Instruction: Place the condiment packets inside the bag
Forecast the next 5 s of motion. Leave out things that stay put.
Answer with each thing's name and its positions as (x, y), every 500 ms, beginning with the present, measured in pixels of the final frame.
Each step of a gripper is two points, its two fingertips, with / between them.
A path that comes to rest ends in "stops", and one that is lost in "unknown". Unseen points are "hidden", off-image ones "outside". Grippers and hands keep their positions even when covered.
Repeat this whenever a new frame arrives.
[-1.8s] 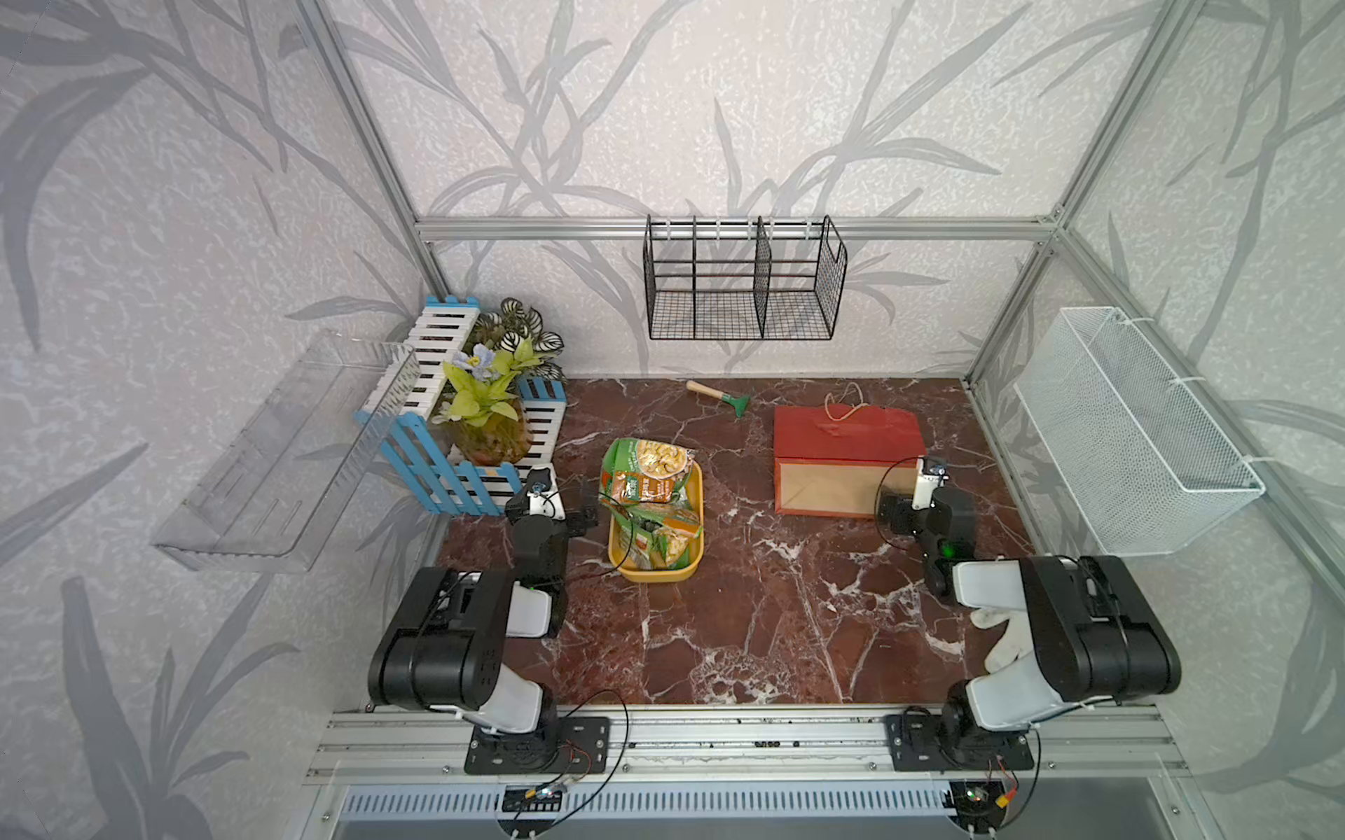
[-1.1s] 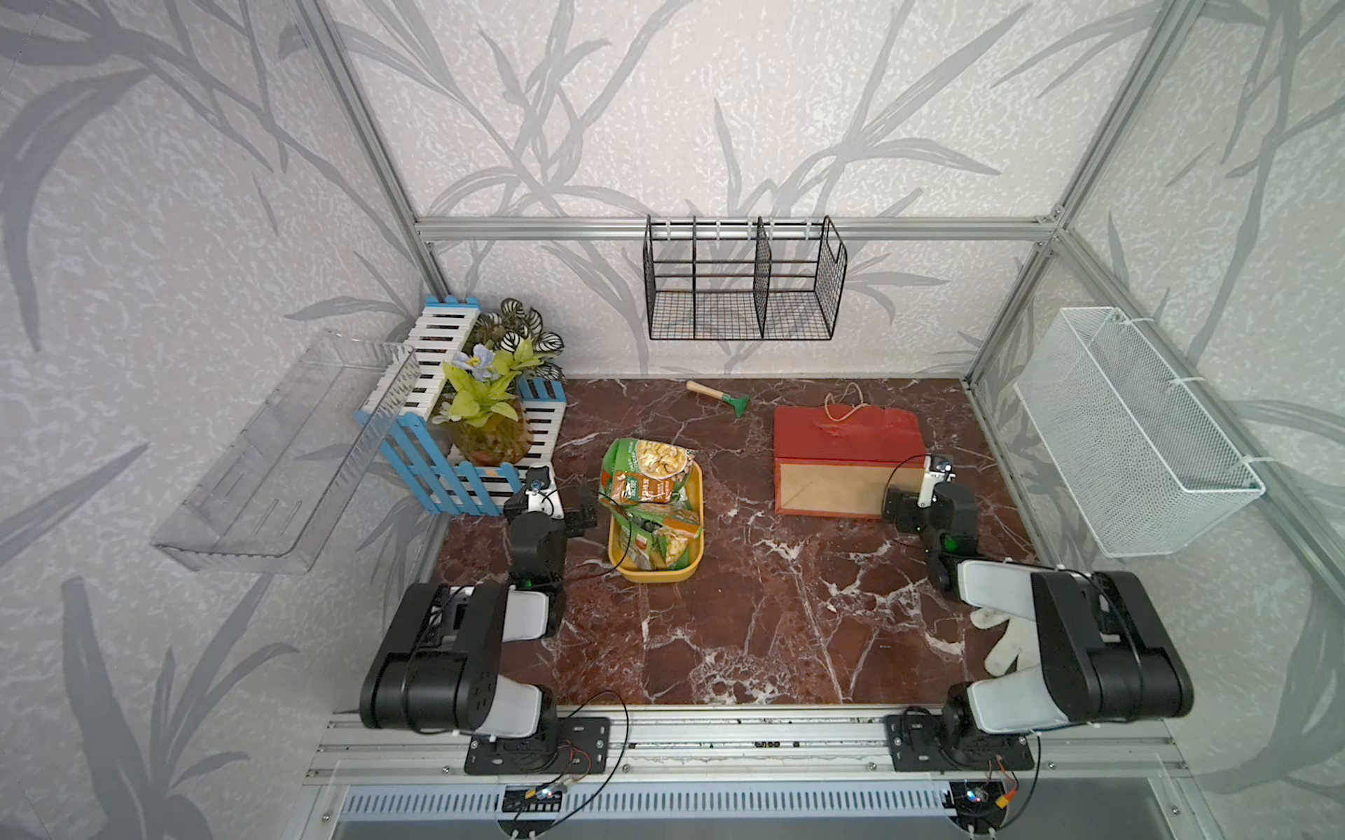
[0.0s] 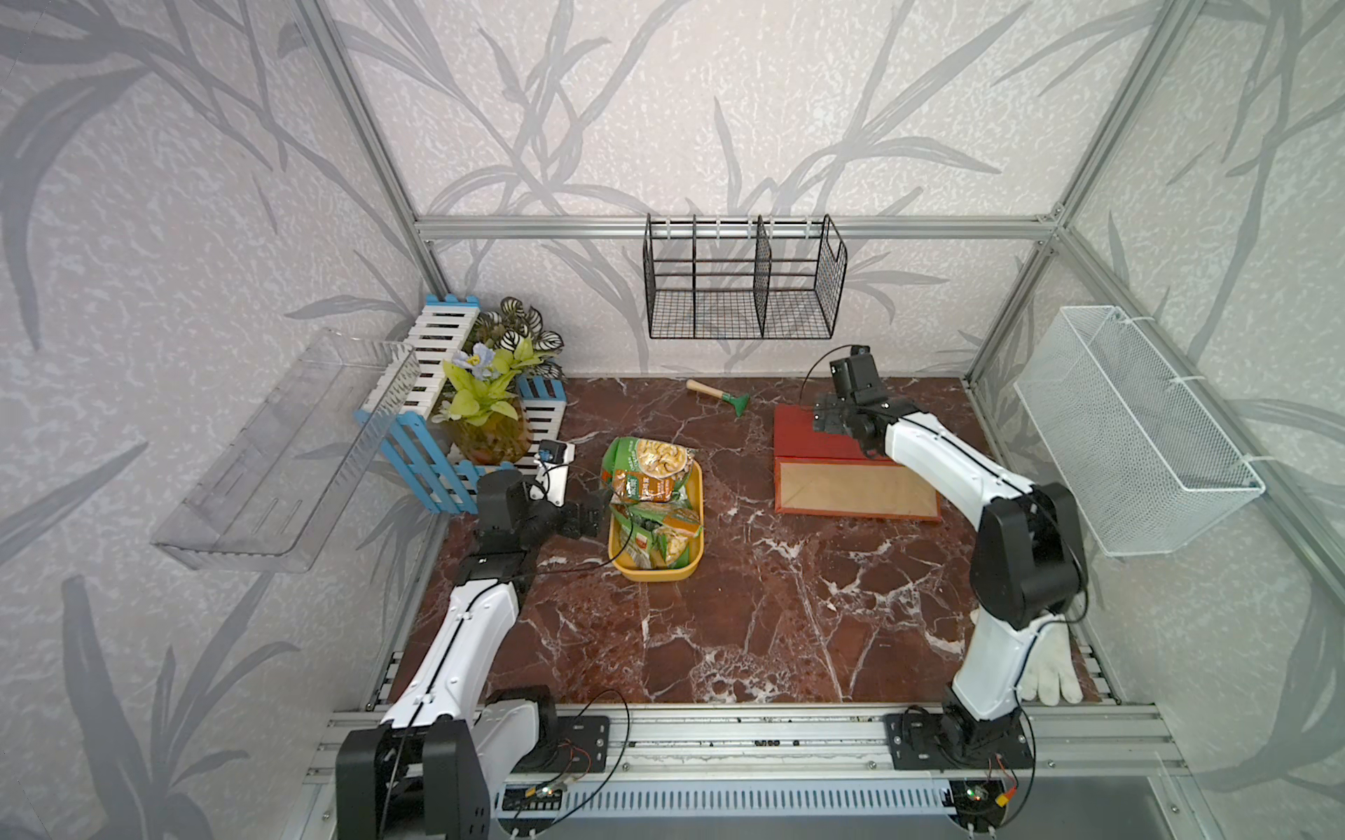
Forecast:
red paper bag: (855, 462) (855, 462) (855, 463) (851, 473) (841, 495) (786, 500) (771, 518) (780, 521) (777, 517) (760, 485) (763, 473)
left gripper: (609, 506)/(607, 527) (614, 509)/(610, 532) (614, 509)/(609, 532) (620, 496)/(613, 523) (641, 466)/(628, 504) (693, 471)/(679, 501) (717, 478)/(704, 507) (715, 496)/(708, 518) (730, 500)/(723, 514) (723, 456)/(719, 467) (733, 460)/(727, 471)
right gripper: (817, 426)/(826, 409) (812, 425)/(824, 415) (814, 428)/(825, 422) (823, 439)/(830, 433) (831, 455)/(834, 445) (812, 467)/(815, 458) (802, 484)/(806, 475) (801, 482)/(805, 474) (801, 479)/(805, 471) (804, 486)/(808, 474) (804, 521)/(797, 482)

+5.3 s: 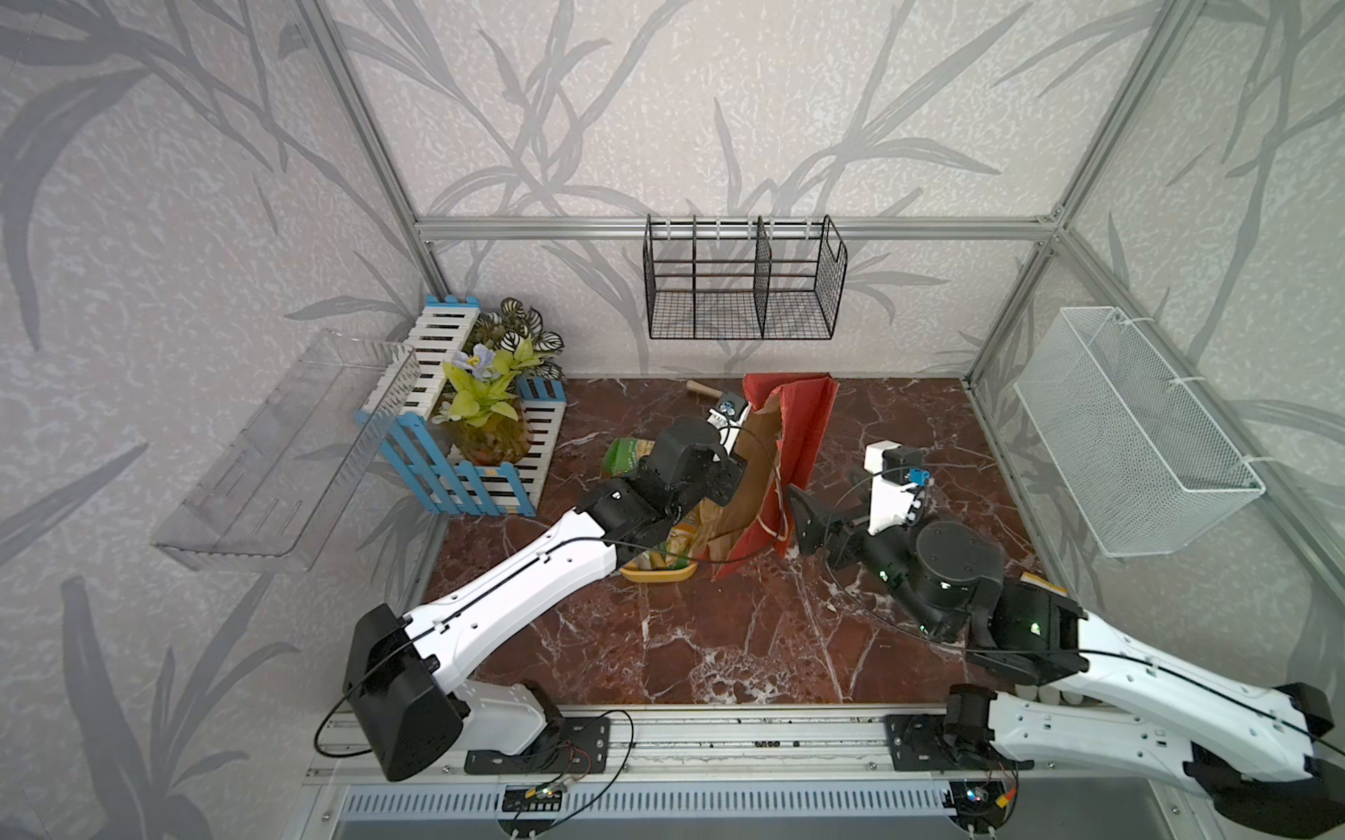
red paper bag: (767, 470) (768, 476) (779, 485) (782, 483) (785, 484) (787, 503) (797, 515) (796, 503) (783, 493) (799, 493) (799, 493)
left gripper: (742, 470)/(736, 483) (747, 476)/(741, 489) (754, 484)/(748, 497) (750, 474)/(743, 487) (743, 467)/(735, 481) (736, 470)/(727, 485) (733, 469)/(720, 493) (719, 452)/(697, 498) (638, 466)/(625, 502) (633, 496)/(614, 529) (639, 530)/(616, 557)
right gripper: (803, 546)/(788, 487) (798, 538)/(789, 485) (781, 529)/(777, 487) (800, 524)/(802, 483) (828, 519)/(835, 484) (850, 522)/(854, 494) (861, 523)/(863, 494) (844, 491)/(843, 464) (828, 458)/(824, 430) (830, 460)/(824, 424) (888, 524)/(882, 483)

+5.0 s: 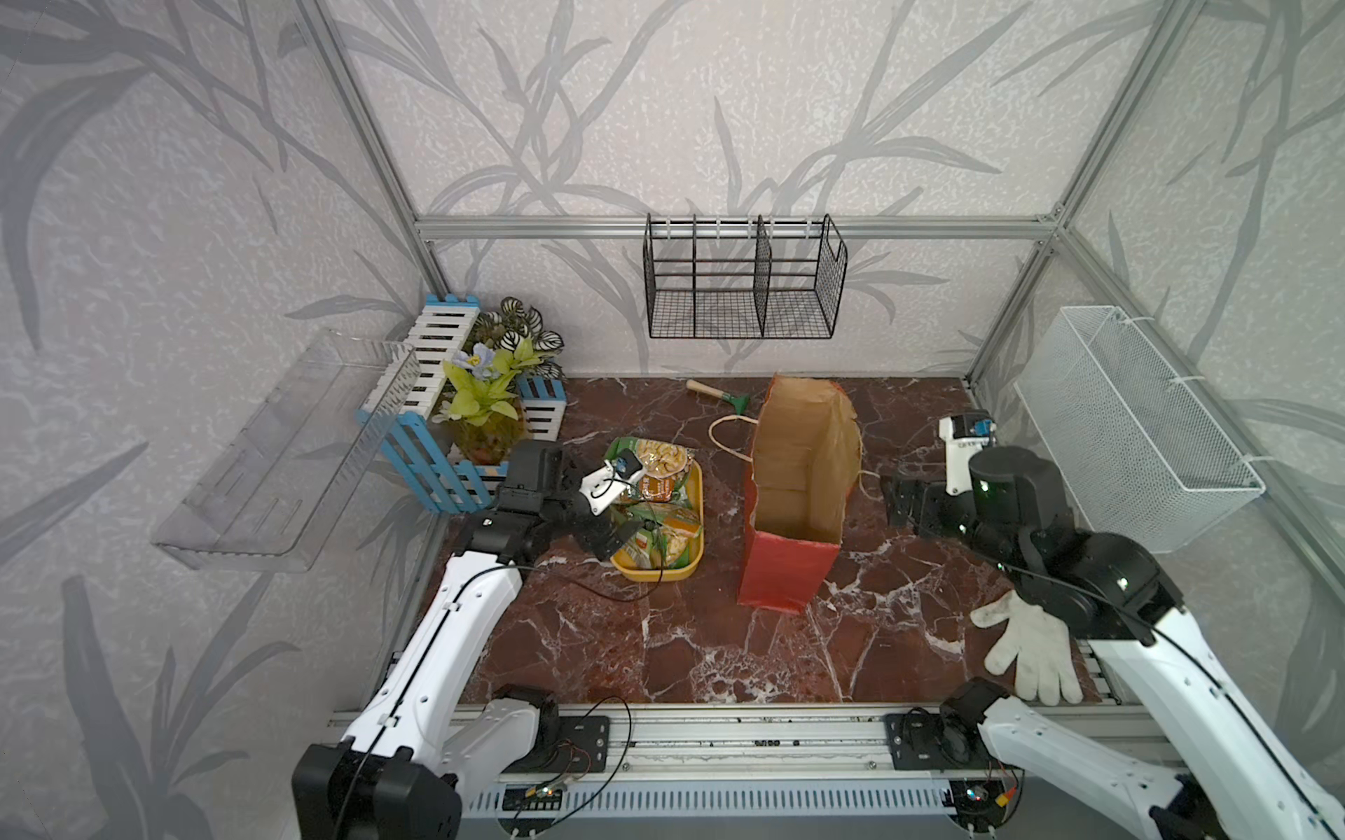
green and cream condiment packet: (647, 470) (647, 470) (647, 470) (650, 469) (678, 431) (752, 376) (848, 391) (821, 434) (776, 496) stops
left gripper: (637, 529)/(614, 556) (669, 530)/(643, 557) (672, 507)/(656, 540) (665, 495)/(657, 512) (667, 445)/(663, 457) (727, 391)/(722, 402) (825, 397)/(818, 408) (812, 421)/(803, 437) (777, 407)/(747, 440) (662, 452)/(645, 481) (683, 472)/(663, 497)
right gripper: (889, 521)/(883, 479) (882, 557)/(883, 524) (891, 531)/(900, 504) (873, 514)/(887, 491) stops

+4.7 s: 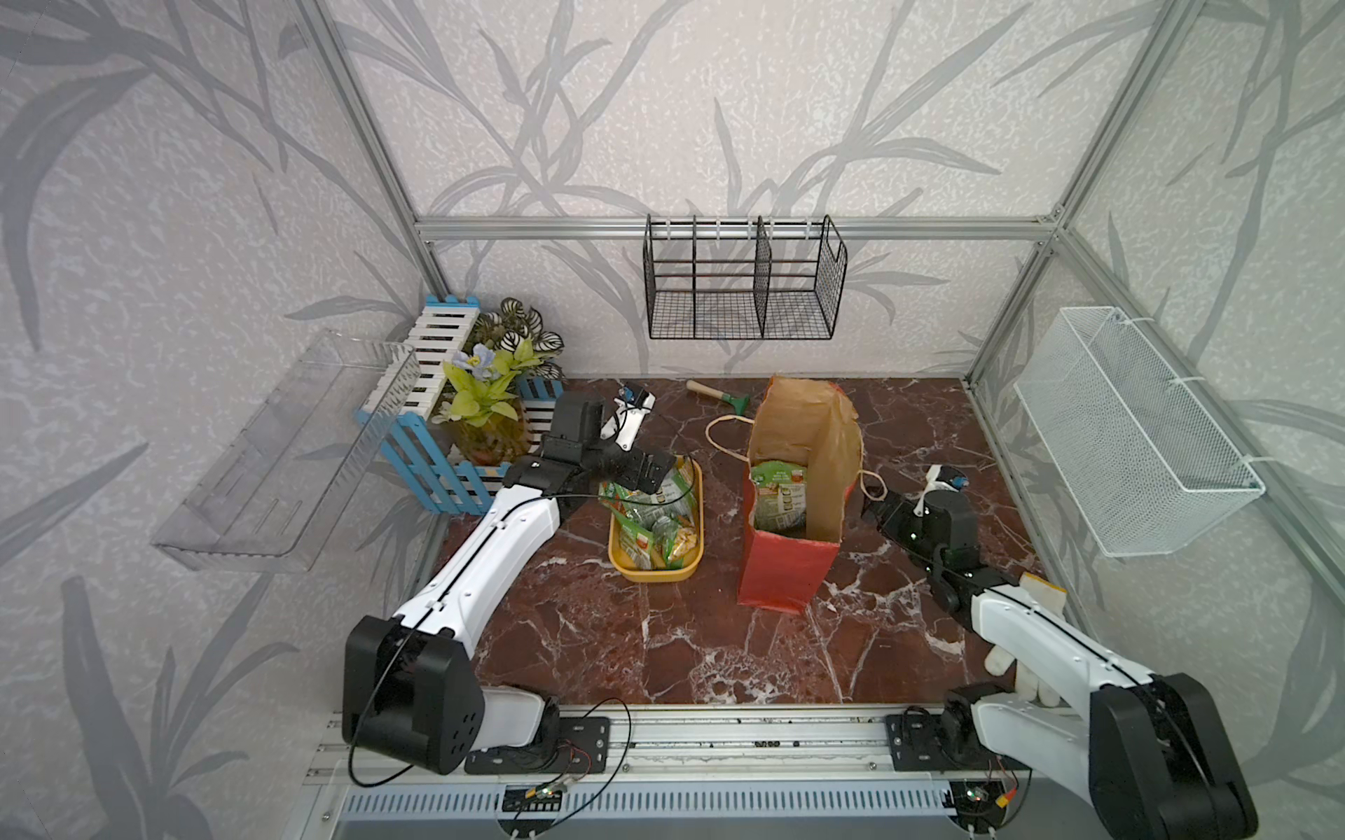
yellow and green condiment packet: (645, 477) (645, 477) (649, 477) (668, 449) (716, 420) (767, 409) (796, 456) (780, 498) stops
left gripper: (672, 462)/(654, 491) (691, 481)/(670, 502) (691, 487)/(683, 498) (682, 458)/(676, 468) (718, 432)/(712, 443) (763, 421)/(757, 431) (801, 450)/(787, 467) (764, 466)/(731, 502) (632, 472)/(614, 505) (621, 519)/(591, 545) (629, 533)/(598, 552)

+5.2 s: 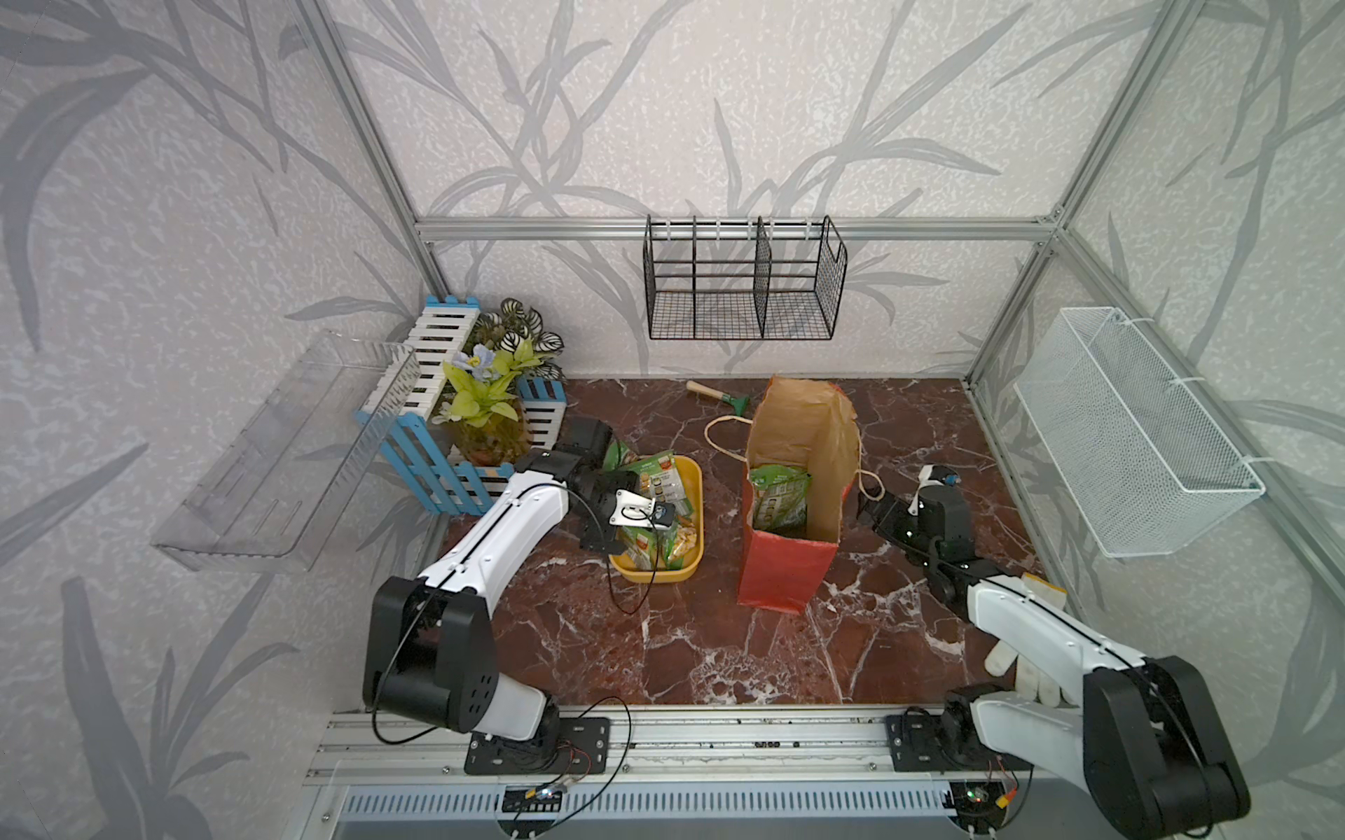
green condiment packet: (652, 538) (647, 540) (649, 519) (700, 478) (767, 440) (832, 462) (808, 472) (786, 512) stops
left gripper: (633, 535)/(601, 552) (631, 531)/(620, 544) (628, 504)/(620, 514) (672, 457)/(666, 469) (738, 413)/(731, 425) (809, 439)/(801, 452) (787, 442)/(772, 462) (735, 416)/(703, 456) (665, 448)/(645, 473) (669, 457)/(644, 477) (661, 463)/(637, 483)

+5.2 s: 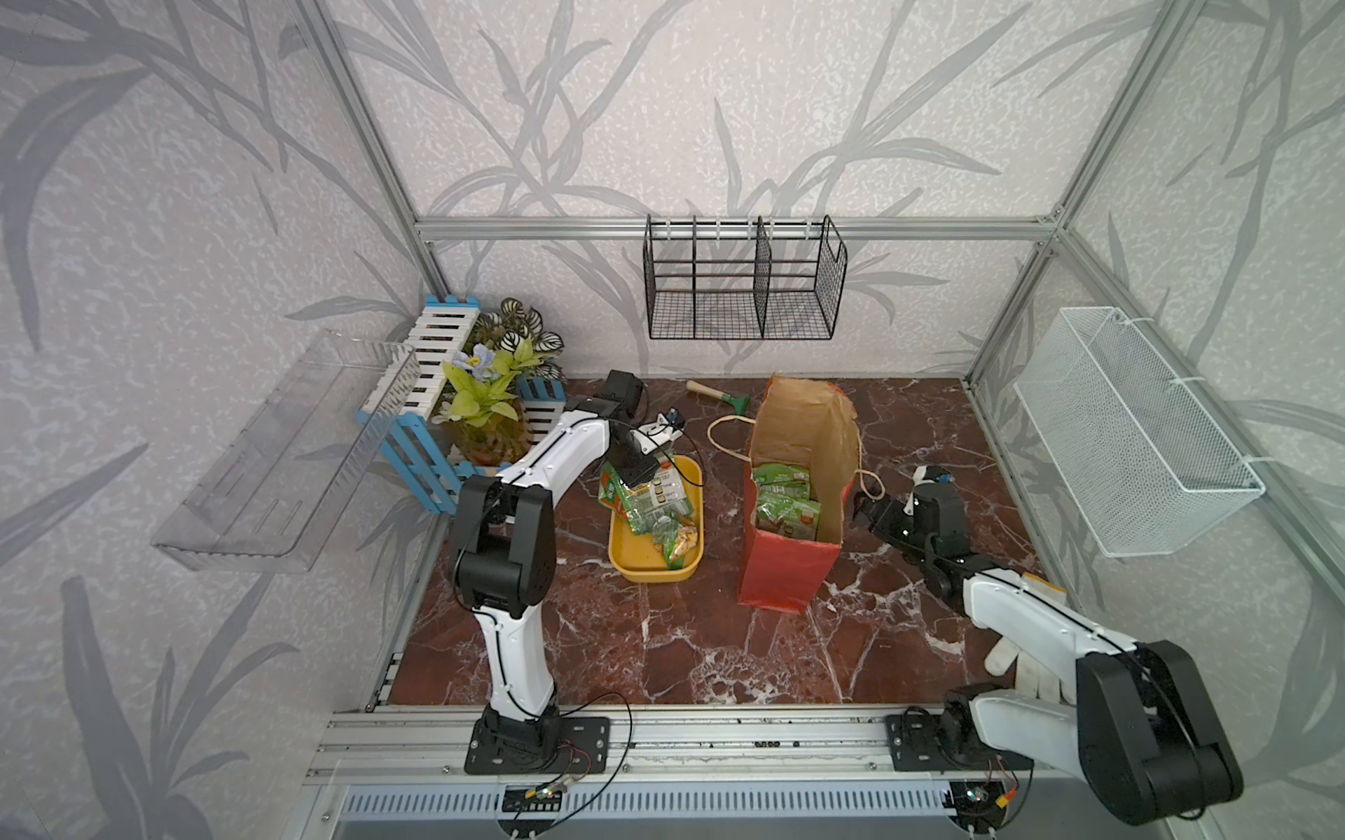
green and white condiment packet: (656, 498) (660, 504) (666, 470) (699, 430) (759, 421) (807, 428) (797, 462) (780, 500) stops
left gripper: (658, 466)/(635, 485) (658, 477)/(647, 487) (654, 462)/(645, 472) (657, 439)/(649, 451) (707, 425)/(698, 437) (762, 430)/(754, 443) (757, 435)/(739, 459) (704, 430)/(678, 469) (609, 464)/(601, 489) (622, 471)/(610, 492) (620, 472)/(612, 489)

